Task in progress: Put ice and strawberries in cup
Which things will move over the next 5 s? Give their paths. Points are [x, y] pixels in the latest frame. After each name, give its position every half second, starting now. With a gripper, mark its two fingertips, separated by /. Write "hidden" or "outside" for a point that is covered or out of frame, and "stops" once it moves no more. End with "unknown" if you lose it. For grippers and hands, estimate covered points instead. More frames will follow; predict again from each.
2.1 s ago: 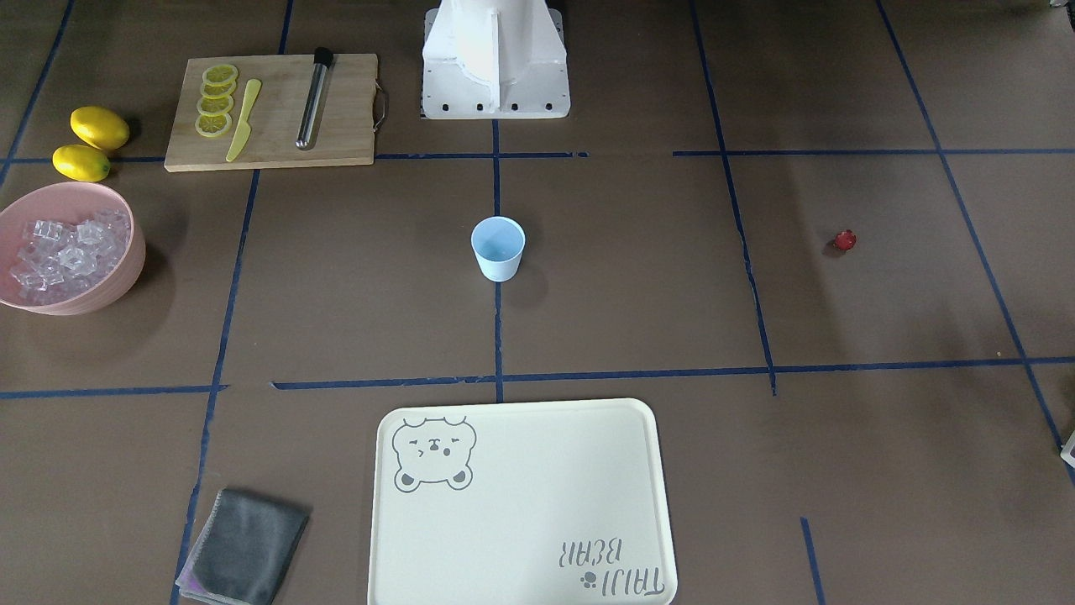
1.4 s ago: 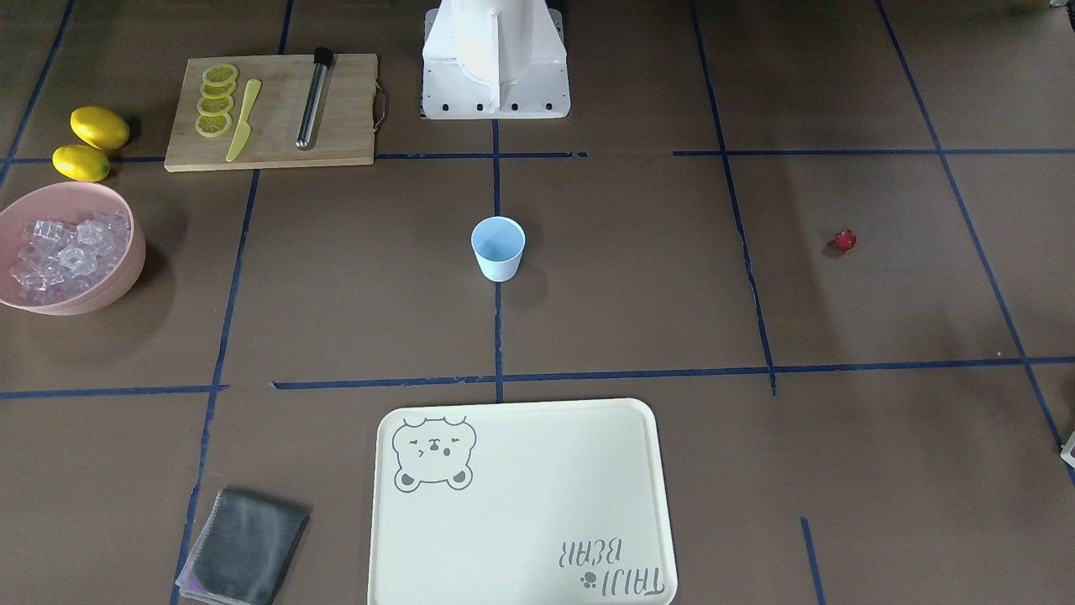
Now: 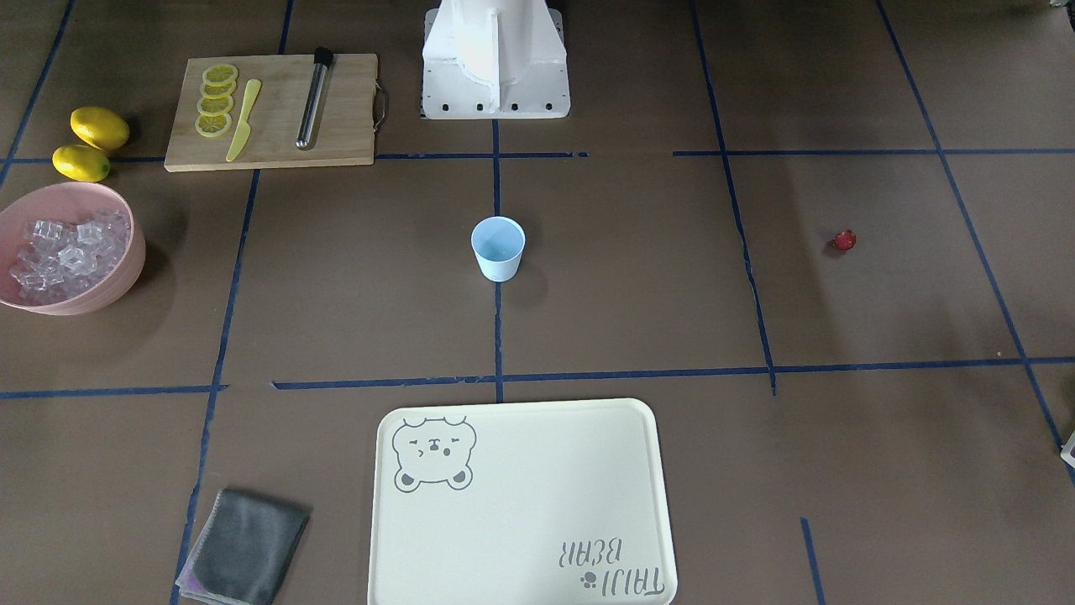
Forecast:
clear ice cube: [49, 232] [49, 232] [49, 232] [49, 232] [47, 232] [45, 232] [51, 229] [67, 221] [82, 214] [218, 211] [407, 210]
robot's right gripper: outside [39, 214]/outside [55, 216]/outside [68, 218]/[8, 233] [69, 220]/[15, 233] [63, 224]/[25, 233] [51, 225]/[35, 229] [18, 213]/[1, 217] [57, 208]/[39, 213] [237, 203]/[219, 208] [423, 205]/[407, 208]

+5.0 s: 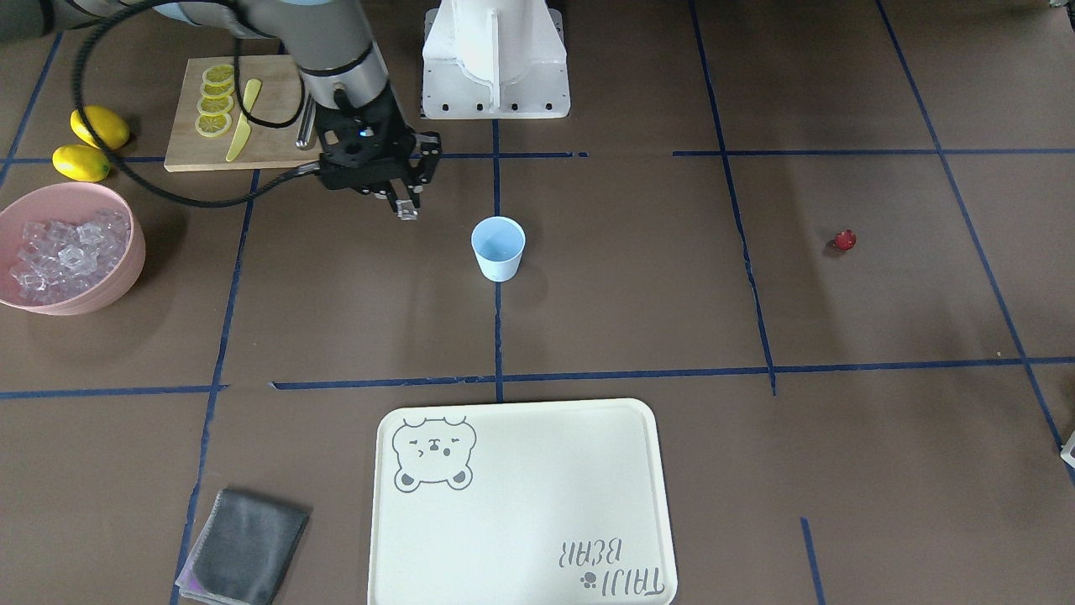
clear ice cube: [406, 210] [441, 225] [476, 240] [502, 252] hidden hidden hidden hidden hidden hidden hidden
robot's right gripper: [420, 205]/[404, 208] [497, 214]/[481, 216] [503, 222]/[488, 224] [521, 217]/[471, 222] [526, 213]/[462, 220] [432, 225]/[362, 237] [226, 233]/[150, 258] [58, 221]/outside [52, 245]/outside [89, 256]/[19, 275] [99, 250]/[36, 267]

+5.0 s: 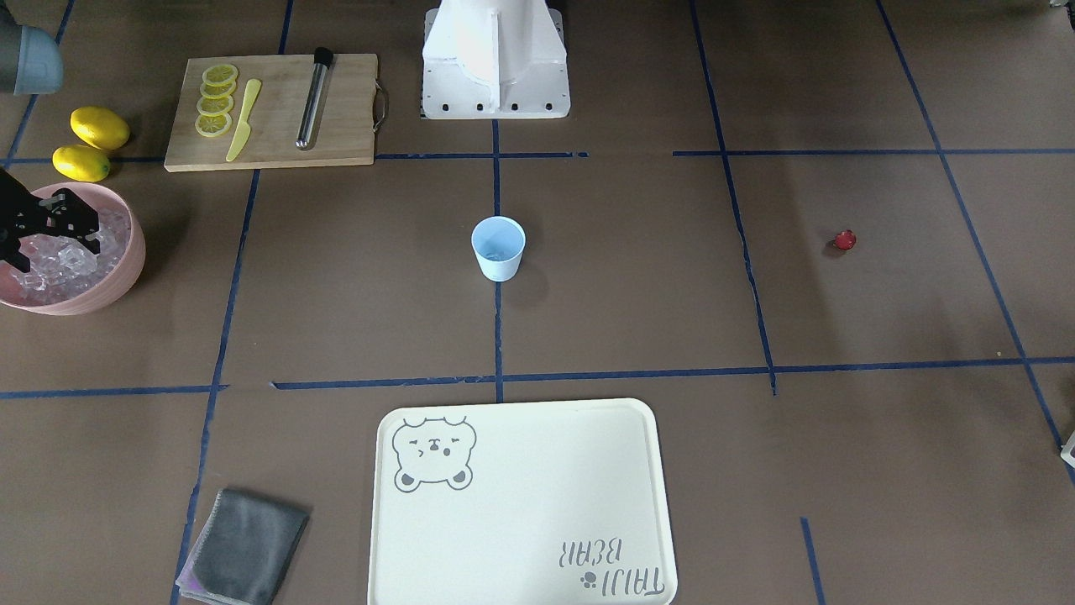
clear ice cube: [76, 261] [76, 261] [76, 261] [80, 256] [90, 246] [101, 237] [256, 217] [387, 205] [473, 210] [500, 223] [498, 240]
robot's right gripper: [99, 250]/[35, 267] [103, 249]/[44, 265] [94, 253]/[59, 262] [83, 244]/[64, 249] [45, 231]/[24, 237] [116, 235]/[95, 240] [323, 214]/[303, 218] [471, 184]/[452, 185] [508, 202]/[490, 203] [511, 227]/[494, 228] [526, 227]/[476, 229]

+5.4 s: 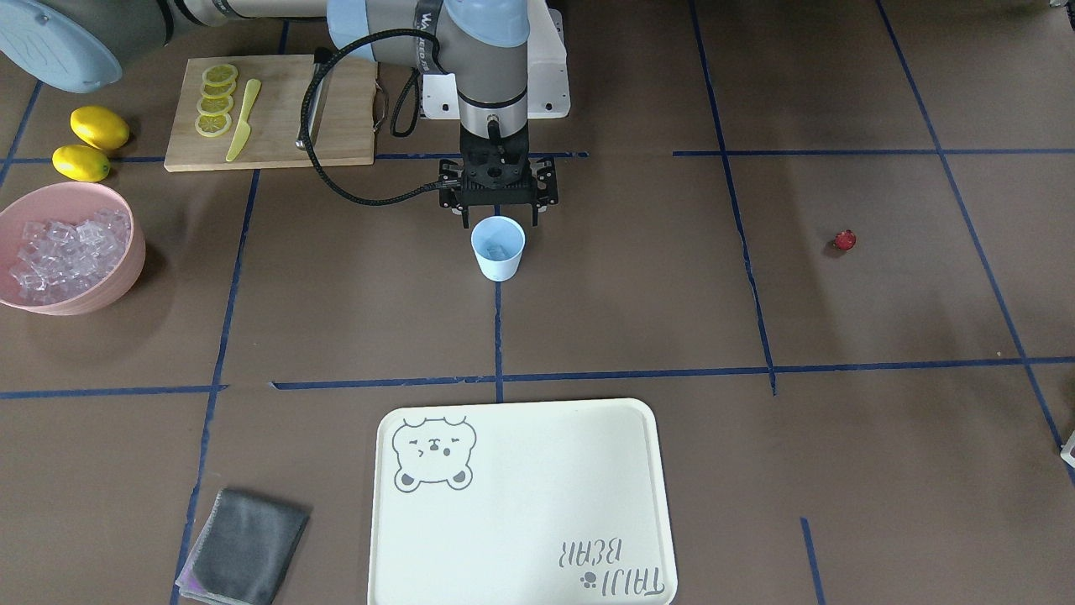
robot's right gripper: [533, 223]/[470, 225] [463, 217]/[396, 224] [295, 218]/[222, 235] [118, 213]/[37, 237] [61, 206]/outside [69, 220]/outside [103, 223]/[36, 239] [110, 223]/[50, 237] [114, 222]/[57, 235] [115, 224]/[66, 235] [116, 225]/[71, 236]

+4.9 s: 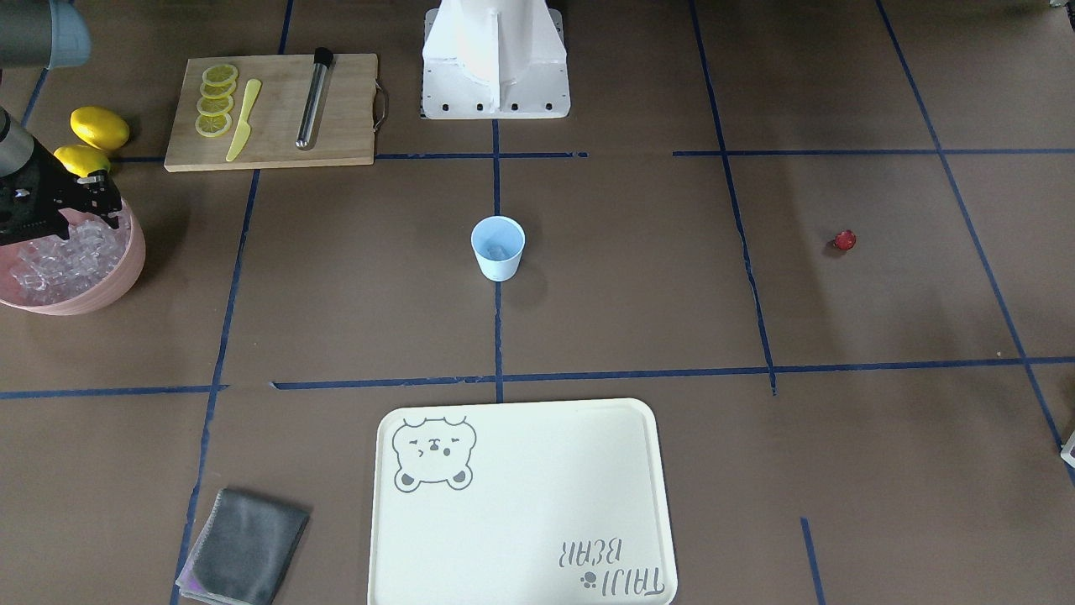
clear ice cube: [91, 234] [75, 228] [60, 221] [65, 225] [110, 234] [300, 224] [459, 215] [472, 214] [485, 212] [497, 226] [509, 245]
robot's right gripper: [116, 225]/[69, 236] [106, 229]/[88, 233] [80, 220]/[63, 223] [58, 221]/[40, 224] [175, 243]/[158, 246] [348, 231]/[332, 233] [475, 213]/[460, 214] [489, 209]/[474, 211] [496, 209]/[481, 210] [517, 211]/[473, 214] [526, 206]/[462, 212]

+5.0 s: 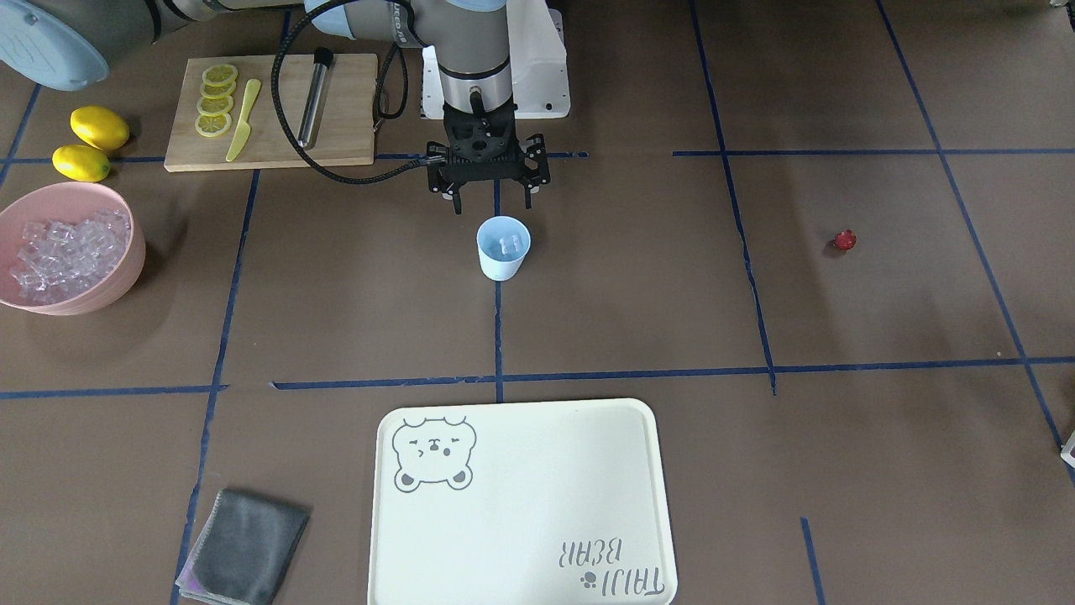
robot's left gripper: outside outside outside outside outside outside/[1054, 192] [1026, 210]/[957, 199] [972, 214]/[907, 208] [917, 219]/[858, 216] [883, 239]/[830, 236] [869, 238]/[817, 234]
robot's right gripper: [526, 206]/[462, 211] [507, 212]/[442, 217] [470, 229]/[400, 235] [330, 267]/[252, 283] [75, 282]/outside outside outside outside stops

